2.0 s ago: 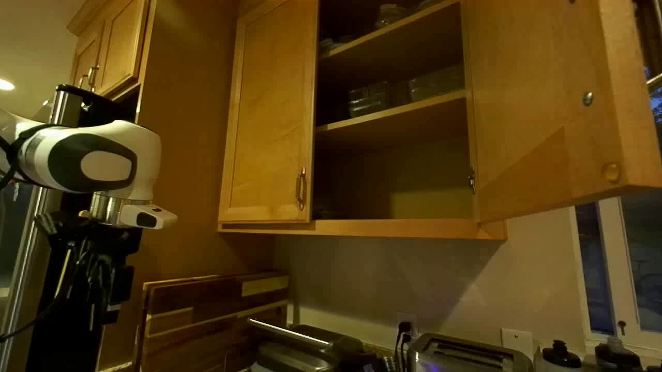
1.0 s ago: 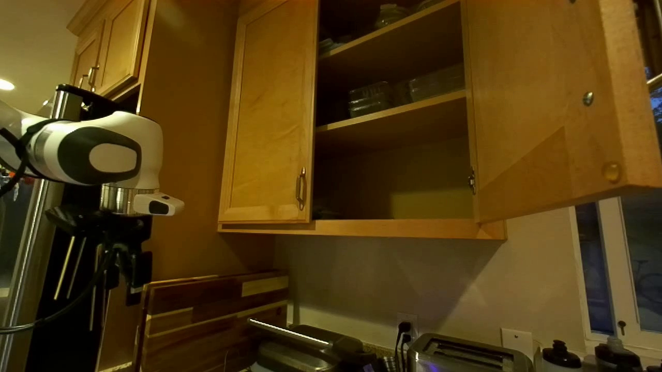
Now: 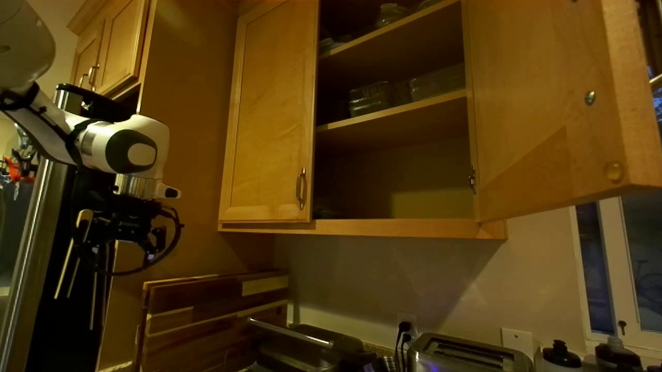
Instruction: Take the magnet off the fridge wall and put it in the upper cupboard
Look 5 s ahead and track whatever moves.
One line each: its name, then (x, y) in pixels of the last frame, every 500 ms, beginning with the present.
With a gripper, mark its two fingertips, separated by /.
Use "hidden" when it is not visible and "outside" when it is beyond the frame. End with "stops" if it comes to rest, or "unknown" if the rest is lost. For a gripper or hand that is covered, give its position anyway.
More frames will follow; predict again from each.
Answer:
wooden magnetic tongs: (73, 253) (73, 253) (73, 253) (73, 253) (73, 253) (71, 253) (66, 254) (84, 256) (126, 258) (143, 255) (139, 254)
gripper: (144, 267)/(103, 263) (144, 268)/(102, 263) (125, 252)/(81, 251) (115, 225)/(71, 224) (106, 218)/(65, 215) (93, 220)/(70, 218) (85, 220)/(70, 219) (103, 223)/(89, 222) (146, 225)/(132, 224) (160, 220)/(146, 220) (159, 219)/(145, 218)

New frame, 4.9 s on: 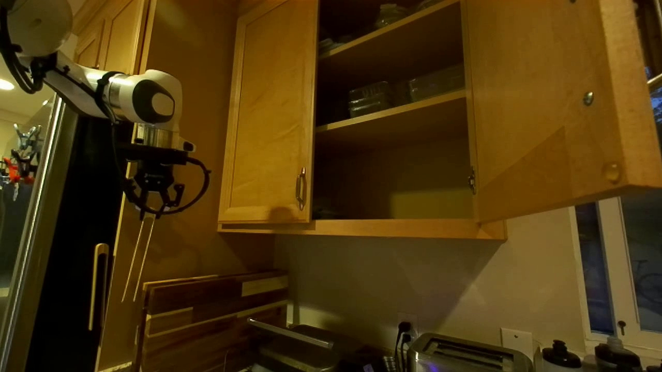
wooden magnetic tongs: (139, 254) (139, 254) (139, 254) (161, 253) (204, 243) (252, 231) (275, 214) (295, 197) (312, 186) (326, 181) (346, 180)
gripper: (159, 219)/(145, 218) (159, 219)/(145, 218) (159, 219)/(146, 219) (176, 218)/(162, 217) (205, 212)/(191, 214) (243, 199)/(231, 202) (265, 176)/(257, 180) (281, 163)/(275, 166) (281, 164)/(275, 167) (296, 161)/(292, 164) (317, 160)/(316, 164)

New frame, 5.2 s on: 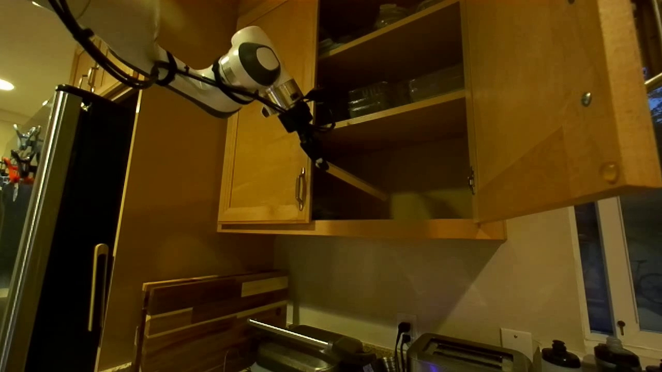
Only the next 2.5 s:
wooden magnetic tongs: (355, 182) (369, 201) (378, 208) (378, 215) stops
gripper: (326, 165)/(326, 169) (340, 187)/(340, 191) (348, 200)/(349, 204) (350, 195)/(352, 202) (347, 178)/(350, 187) (316, 176)/(309, 177)

